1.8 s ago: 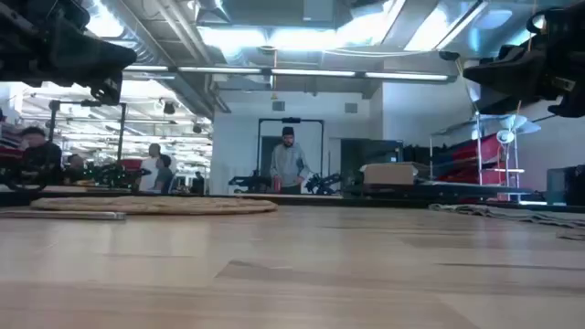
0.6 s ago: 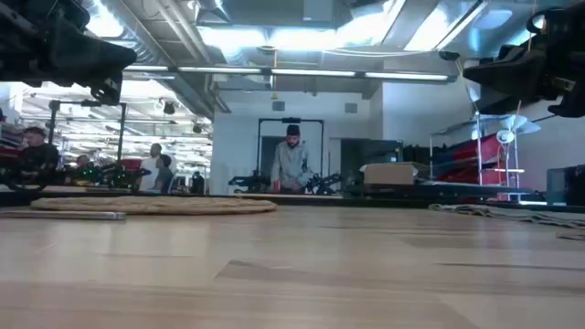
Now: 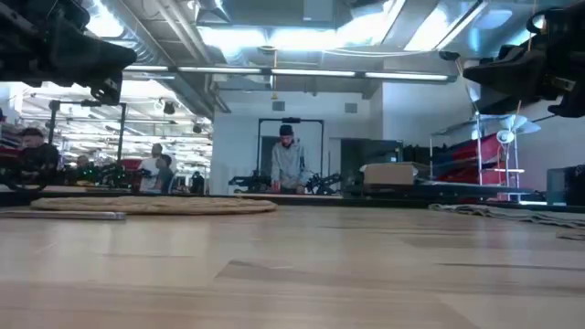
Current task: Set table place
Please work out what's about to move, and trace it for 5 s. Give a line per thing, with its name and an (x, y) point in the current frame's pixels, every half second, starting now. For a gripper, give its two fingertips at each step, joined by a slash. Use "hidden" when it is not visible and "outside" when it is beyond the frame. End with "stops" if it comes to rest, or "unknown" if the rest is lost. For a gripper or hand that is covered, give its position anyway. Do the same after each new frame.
left gripper: (137, 56)/(134, 58) (137, 55)/(134, 58) (140, 52)/(137, 54) (162, 41)/(159, 44) (207, 56)/(205, 58) (253, 71)/(250, 73) (301, 90)/(298, 92) (351, 112)/(347, 113) (373, 128)/(369, 129) (395, 143)/(391, 144) (417, 159)/(413, 159)
right gripper: (463, 73)/(464, 71) (463, 73)/(464, 71) (463, 73)/(464, 71) (463, 73)/(464, 71) (463, 72)/(464, 70) (463, 72)/(464, 70) (462, 71)/(464, 69) (462, 70)/(463, 69) (468, 79)/(471, 78) (474, 88)/(478, 88) (481, 97)/(485, 98)

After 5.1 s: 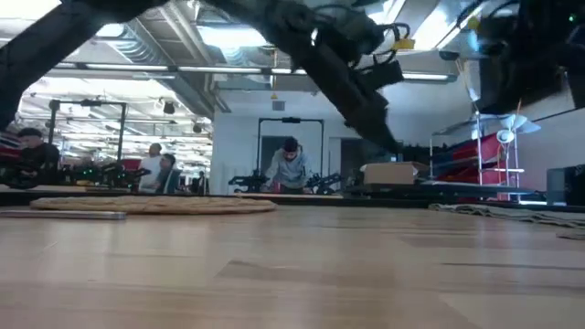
grey cloth napkin: (552, 218) (552, 218) (552, 218) (550, 218) (536, 219) (510, 219) stops
left gripper: (400, 154)/(397, 154) (316, 120)/(314, 119) (270, 121)/(268, 120) (268, 135)/(265, 134) (265, 148)/(262, 146) (284, 144)/(281, 143) (330, 149)/(326, 148) (376, 154)/(372, 154) (405, 164)/(398, 164) (406, 181)/(395, 180) (404, 198)/(390, 194)
right gripper: (491, 112)/(495, 113) (521, 158)/(526, 158) (536, 196)/(574, 206) (523, 209)/(559, 212) (469, 207)/(481, 207) (428, 181)/(433, 180) (445, 174)/(450, 174) (461, 167)/(466, 168) (472, 164)/(476, 165) (472, 165)/(476, 166) (476, 167)/(480, 168)

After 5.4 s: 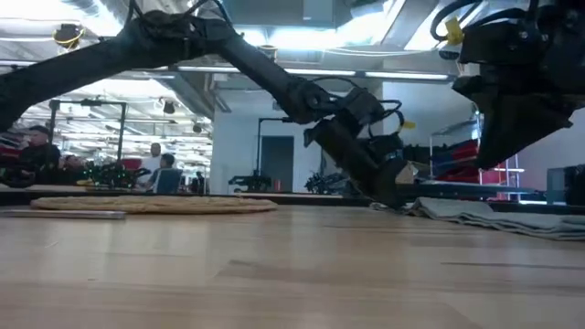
grey cloth napkin: (505, 218) (492, 219) (479, 220) (469, 221) (458, 224) (448, 226) stops
left gripper: (402, 211)/(386, 206) (385, 209)/(370, 204) (374, 207)/(360, 203) (365, 198)/(354, 194) (352, 182)/(345, 178) (339, 166)/(336, 163) (321, 117)/(318, 115) outside outside outside outside
right gripper: (479, 168)/(484, 169) (513, 185)/(539, 192) (521, 205)/(565, 213) (499, 213)/(540, 219) (476, 215)/(512, 222) (454, 218)/(484, 225) (430, 205)/(446, 208) (439, 177)/(448, 179) (464, 148)/(471, 148) (478, 122)/(487, 122) (497, 88)/(514, 87)

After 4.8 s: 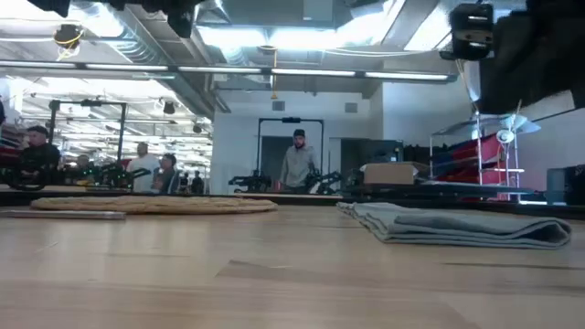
left gripper: outside outside outside (228, 2)/(225, 3) (244, 13)/(242, 15) (248, 15)/(245, 17) stops
right gripper: (486, 106)/(497, 106) (506, 70)/(532, 69) (503, 86)/(543, 86) (526, 140)/(563, 144) (548, 168)/(581, 177) (545, 200)/(583, 215) (512, 199)/(583, 219) (497, 215)/(578, 243) (505, 219)/(583, 245) (511, 227)/(583, 251) (509, 227)/(575, 251)

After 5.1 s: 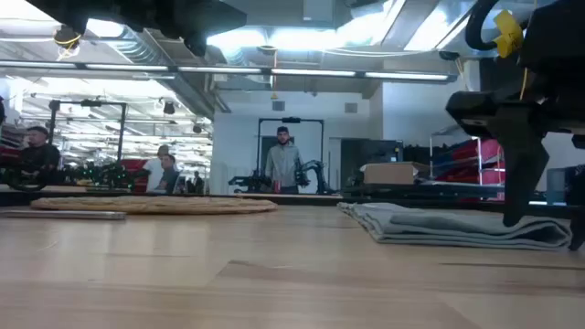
grey cloth napkin: (444, 226) (444, 226) (436, 218) (429, 210) (421, 196) (415, 155) (402, 153) (390, 155) (385, 173) (385, 186) (388, 195)
right gripper: (508, 227)/(573, 250) (510, 227)/(583, 249) (502, 210)/(551, 225) (494, 194)/(519, 202) (483, 164)/(488, 166) (454, 82)/(460, 85) (420, 77)/(426, 79) (390, 81)/(395, 83) (374, 120)/(378, 121) (367, 145)/(371, 146) (372, 154)/(377, 156)

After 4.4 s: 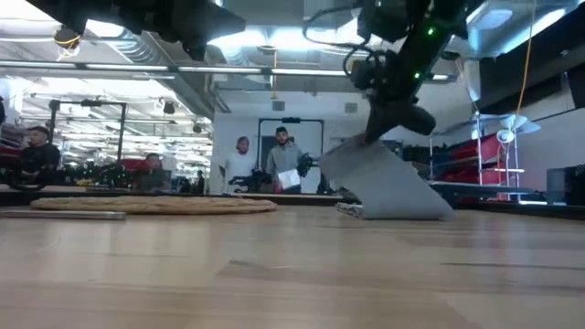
grey cloth napkin: (384, 184) (387, 193) (390, 202) (392, 207) stops
left gripper: (246, 25)/(243, 27) (246, 25)/(243, 28) (246, 25)/(243, 28) (246, 26)/(243, 28) (245, 27)/(243, 30) (246, 30)/(243, 33) (248, 35)/(245, 38) (252, 48)/(249, 50) stops
right gripper: (366, 143)/(370, 143) (371, 152)/(375, 154) (377, 162)/(381, 165) (382, 177)/(386, 180) (380, 187)/(385, 191) (376, 190)/(383, 193) (372, 192)/(380, 195) (366, 190)/(374, 195) (363, 194)/(371, 198) stops

